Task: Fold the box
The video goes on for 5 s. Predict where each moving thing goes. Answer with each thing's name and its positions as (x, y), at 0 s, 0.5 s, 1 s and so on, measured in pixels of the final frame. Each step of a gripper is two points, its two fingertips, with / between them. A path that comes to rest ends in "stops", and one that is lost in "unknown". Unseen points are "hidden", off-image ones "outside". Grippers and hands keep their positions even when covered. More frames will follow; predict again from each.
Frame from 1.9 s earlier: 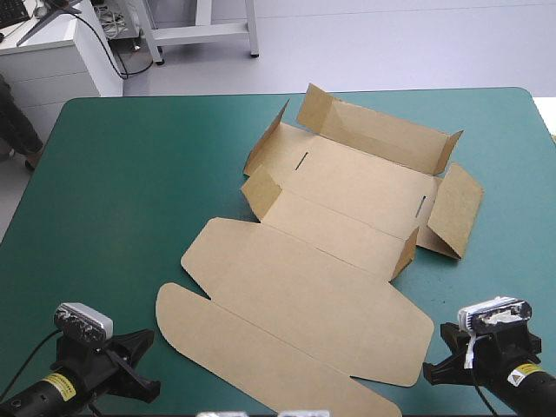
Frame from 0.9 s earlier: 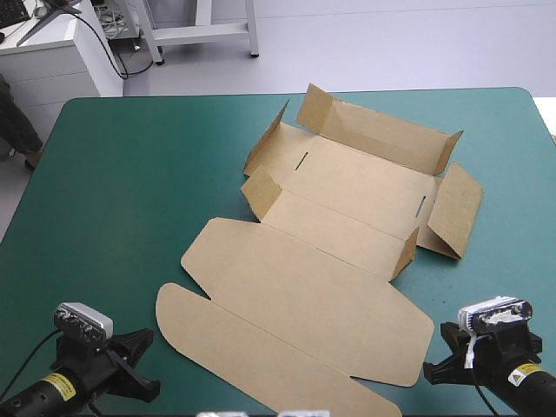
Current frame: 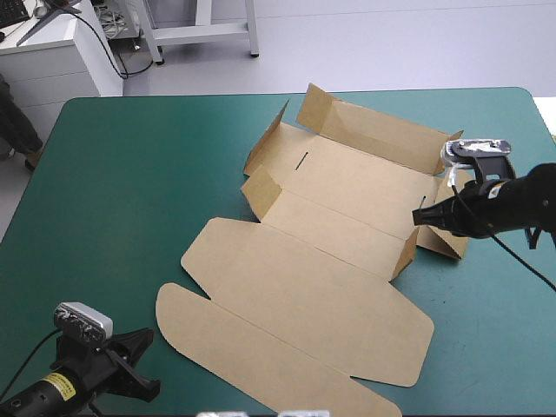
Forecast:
brown cardboard box: (320, 259) (320, 259) (320, 259) (320, 259) (320, 259) (322, 260) (325, 261) (328, 262) (338, 247) (321, 239) (285, 264)
right gripper: (440, 217)/(446, 213) (434, 218)/(448, 221) (421, 225)/(450, 230) (408, 233)/(438, 240) (398, 241)/(427, 251) (398, 246)/(422, 255) (406, 248)/(421, 254) (413, 251)/(420, 252) (411, 219)/(417, 219) (377, 189)/(382, 186) (326, 194)/(329, 190)

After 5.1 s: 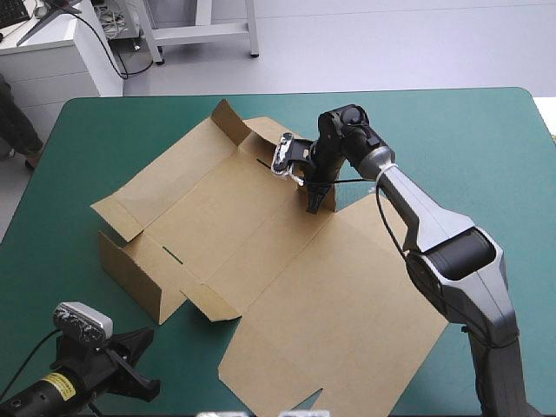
brown cardboard box: (280, 271) (268, 286) (272, 301) stops
left gripper: (152, 330)/(152, 335) (152, 330)/(152, 335) (152, 330)/(152, 335) (152, 330)/(152, 335) (152, 330)/(152, 335) (152, 330)/(152, 335) (153, 329)/(153, 335) (156, 329)/(156, 334) (161, 328)/(162, 333) (169, 257)/(170, 262) (121, 176)/(126, 183)
right gripper: (317, 196)/(320, 192) (297, 201)/(298, 196) (290, 221)/(292, 217) (287, 220)/(289, 215) (285, 220)/(288, 206) (333, 197)/(344, 182) (421, 152)/(445, 154) (465, 255)/(485, 239) (457, 310)/(478, 293) stops

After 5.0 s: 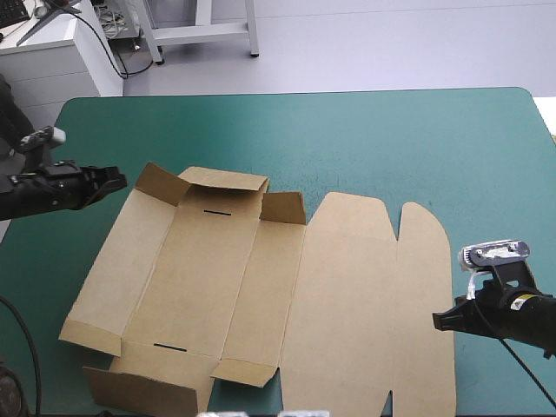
brown cardboard box: (271, 298) (271, 298) (271, 298) (271, 298) (271, 298) (270, 298) (268, 298) (256, 295) (290, 280) (302, 268) (308, 262)
left gripper: (122, 175)/(126, 182) (70, 209)/(71, 216) (76, 222)/(77, 229) (107, 248)/(99, 253) (141, 278)/(120, 281) (136, 285)/(118, 286) (129, 291)/(115, 291) (116, 276)/(108, 278) (168, 232)/(162, 228) (222, 185)/(218, 178) (259, 159)/(256, 152)

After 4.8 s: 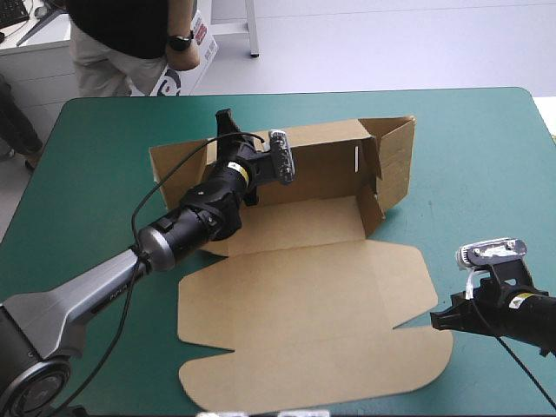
brown cardboard box: (301, 263) (317, 260) (330, 257) stops
left gripper: (254, 158)/(249, 150) (267, 161)/(264, 153) (277, 162)/(276, 155) stops
right gripper: (453, 308)/(473, 291) (450, 304)/(464, 292) (444, 296)/(451, 289) (430, 259)/(435, 252) (427, 162)/(431, 156) (425, 111)/(430, 108) (421, 117)/(426, 115) (416, 136)/(421, 133) (414, 163)/(416, 160) (409, 189)/(410, 183) (392, 190)/(393, 184)

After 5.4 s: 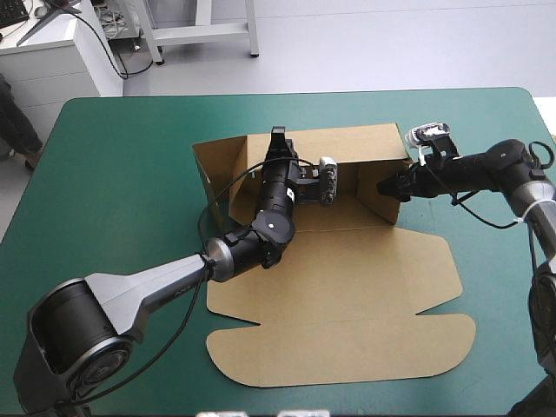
brown cardboard box: (328, 258) (328, 258) (327, 255) (322, 252) (318, 251) (318, 255) (320, 259) (323, 270) (322, 274) (320, 276) (323, 271)
left gripper: (281, 162)/(280, 155) (280, 161)/(280, 154) (276, 159)/(275, 152) (271, 157)/(270, 150) (278, 162)/(277, 149) (299, 180)/(298, 139) (301, 168)/(299, 117) (182, 128)/(146, 109) (150, 136)/(115, 130) (137, 152)/(110, 156) (139, 157)/(111, 160)
right gripper: (378, 190)/(379, 185) (376, 192)/(378, 185) (382, 182)/(396, 175) (376, 178)/(384, 173) (375, 179)/(381, 175) (370, 180)/(377, 177) (376, 173)/(382, 172) (383, 184)/(389, 183) (379, 188)/(385, 187) (373, 190)/(380, 189) (362, 162)/(390, 160)

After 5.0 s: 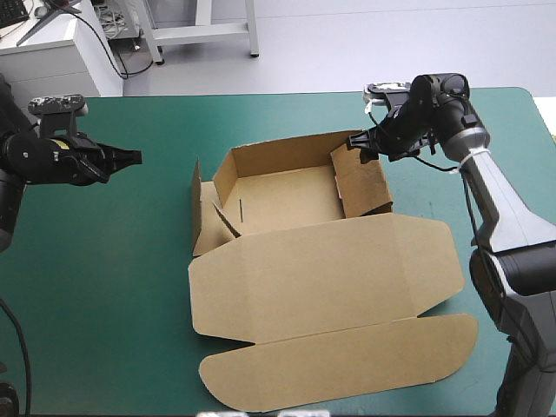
brown cardboard box: (323, 271) (323, 270) (323, 270) (325, 269) (347, 204) (348, 188) (347, 186) (335, 210) (321, 230) (305, 239) (297, 244)
left gripper: (139, 157)/(111, 160) (139, 157)/(111, 160) (140, 160)/(112, 163) (140, 161)/(113, 164) (142, 163)/(124, 167) (160, 168)/(152, 166) (183, 164)/(179, 158) (192, 153)/(189, 148) (203, 150)/(201, 145) (212, 157)/(211, 151) (214, 160)/(212, 154)
right gripper: (362, 162)/(390, 160) (376, 133)/(392, 136) (359, 178)/(383, 175) (368, 179)/(379, 176) (420, 128)/(427, 127) (432, 111)/(439, 110) (433, 106)/(440, 105) (412, 123)/(419, 121) (387, 139)/(394, 138) (362, 149)/(368, 147) (351, 151)/(357, 149)

